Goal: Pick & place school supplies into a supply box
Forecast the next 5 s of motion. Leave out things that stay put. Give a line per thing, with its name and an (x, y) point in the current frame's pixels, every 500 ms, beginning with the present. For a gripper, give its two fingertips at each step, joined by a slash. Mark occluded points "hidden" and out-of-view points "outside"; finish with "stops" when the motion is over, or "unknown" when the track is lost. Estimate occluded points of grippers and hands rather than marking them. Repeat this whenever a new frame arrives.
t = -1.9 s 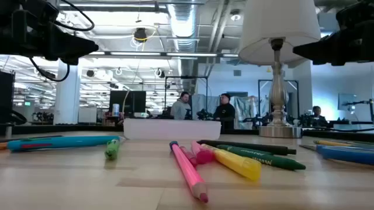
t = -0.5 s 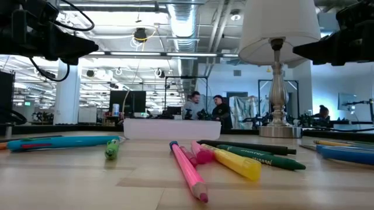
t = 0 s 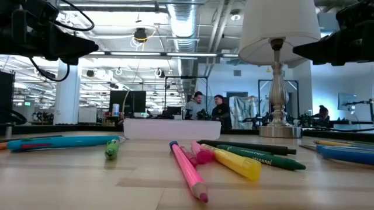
robot's left gripper: (98, 49)/(94, 47) (98, 46)/(95, 44) (98, 47)/(95, 45) (94, 44)/(88, 39) (88, 44)/(82, 39) (84, 21)/(76, 16) (81, 14)/(72, 12) (100, 26)/(95, 23) (124, 59)/(120, 57) (117, 90)/(115, 88) (94, 106)/(90, 104)
robot's right gripper: (292, 51)/(292, 51) (292, 51)/(292, 51) (292, 51)/(292, 51) (294, 45)/(294, 45) (295, 36)/(295, 36) (302, 16)/(302, 16) outside (258, 42)/(258, 42) (252, 45)/(252, 45) stops

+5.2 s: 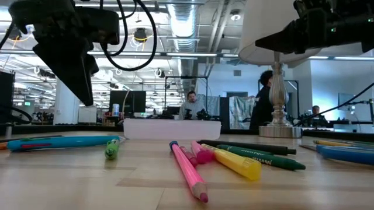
turquoise multicolor pen: (66, 142) (61, 142) (55, 142) (54, 141) (74, 139) (92, 137) (153, 98) (166, 95) (163, 120) (162, 135) (162, 135)
robot's left gripper: (92, 106)/(89, 102) (80, 137)/(74, 139) (76, 142)/(69, 144) (73, 143)/(72, 144) (85, 142)/(86, 142) (102, 139)/(103, 139) (165, 95)/(165, 95) (169, 97)/(170, 98) (169, 97)/(170, 99) (164, 70)/(162, 70) (122, 37)/(119, 34)
robot's right gripper: (254, 43)/(254, 43) (254, 42)/(254, 42) (254, 42)/(254, 42) (254, 42)/(254, 42) (254, 42)/(254, 42) (254, 42)/(254, 42) (254, 42)/(254, 42) (254, 44)/(254, 44) (254, 45)/(254, 45) (256, 41)/(256, 41) (259, 37)/(259, 37)

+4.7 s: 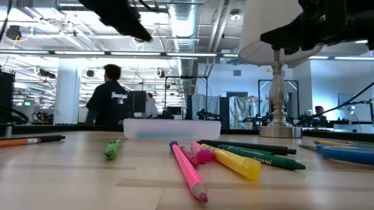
robot's left gripper: (150, 39)/(148, 38) (111, 46)/(107, 45) (99, 60)/(93, 60) (104, 59)/(99, 60) stops
robot's right gripper: (259, 38)/(259, 38) (256, 42)/(256, 42) (291, 85)/(291, 85) (351, 97)/(351, 97) (364, 120)/(368, 118) (367, 132)/(371, 130) (370, 139)/(373, 137) outside outside outside outside

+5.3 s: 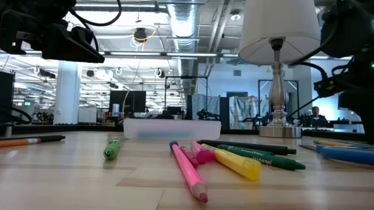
dark green pen: (370, 143) (349, 131) (319, 114) (251, 87) (204, 100) (193, 105) (189, 129) (188, 135) stops
robot's left gripper: (104, 60)/(100, 60) (104, 60)/(100, 60) (107, 60)/(104, 61) (109, 62)/(109, 63) (108, 64)/(107, 66) (107, 66)/(106, 68) (106, 69)/(105, 69) (102, 50)/(98, 47) (91, 81)/(88, 77) (61, 116)/(60, 115) (40, 128)/(38, 131)
robot's right gripper: outside outside (326, 118)/(326, 118) (238, 85)/(238, 85) (194, 95)/(194, 95) (187, 103)/(188, 102) (187, 99)/(189, 98) (212, 68)/(213, 68) (249, 57)/(248, 56) (269, 51)/(268, 49) (288, 40)/(287, 39)

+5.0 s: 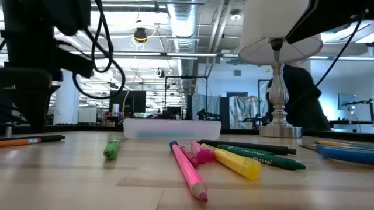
black pen: (25, 139) (25, 139) (25, 139) (24, 139) (21, 139) (21, 139) (22, 138) (38, 138) (46, 138) stops
robot's left gripper: (40, 128)/(38, 131) (43, 129)/(41, 132) (51, 131)/(50, 134) (50, 133)/(48, 136) (38, 140)/(36, 143) (38, 142)/(36, 144) (56, 142)/(53, 144) (79, 140)/(77, 142) (81, 139)/(76, 143) (54, 138)/(45, 144) (43, 141)/(36, 143)
robot's right gripper: (288, 40)/(287, 39) (291, 36)/(290, 35) (291, 36)/(290, 35) (291, 36)/(290, 35) (291, 36)/(290, 35) (290, 48)/(289, 46) (289, 59)/(288, 56) stops

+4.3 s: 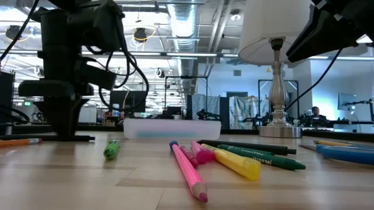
black pen: (46, 138) (46, 138) (45, 138) (45, 138) (46, 138) (46, 138) (46, 138) (61, 133) (94, 123) (131, 112) (168, 101)
robot's left gripper: (62, 138)/(54, 143) (44, 139)/(35, 144) (44, 142)/(40, 143) (49, 142)/(46, 144) (55, 143)/(53, 144) (57, 143)/(54, 144) (56, 142)/(54, 143) (63, 138)/(61, 139) (136, 91)/(135, 91) (174, 97)/(174, 97) (170, 101)/(171, 102)

